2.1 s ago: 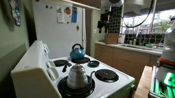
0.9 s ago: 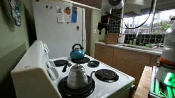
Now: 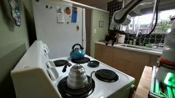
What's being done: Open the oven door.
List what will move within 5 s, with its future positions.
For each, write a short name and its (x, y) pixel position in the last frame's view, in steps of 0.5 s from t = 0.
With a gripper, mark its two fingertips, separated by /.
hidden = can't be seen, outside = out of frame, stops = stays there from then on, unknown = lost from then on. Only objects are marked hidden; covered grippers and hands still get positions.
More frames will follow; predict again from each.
gripper: (112, 46)/(107, 46) (114, 52)/(109, 52) (115, 57)/(110, 58) (114, 58)/(110, 59) (109, 61)/(105, 61) (109, 64)/(105, 64) (108, 66)/(105, 66) (108, 68)/(104, 69) (108, 70)/(105, 70) (109, 70)/(105, 70) (111, 70)/(107, 70)

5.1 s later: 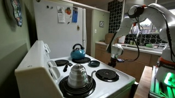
white oven door: (114, 85) (116, 84) stops
gripper: (112, 69)/(109, 70) (117, 69)/(114, 70) (118, 69)/(115, 70) (118, 69)/(115, 70) (118, 68)/(114, 69) (121, 62)/(117, 62) (119, 59)/(115, 59) (118, 59)/(115, 59) (118, 59)/(115, 59) (118, 59)/(115, 59) (118, 55)/(115, 55)

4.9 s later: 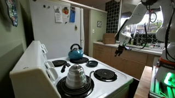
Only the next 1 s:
gripper: (119, 56)/(115, 57) (117, 45)/(114, 46) (114, 38)/(111, 38)

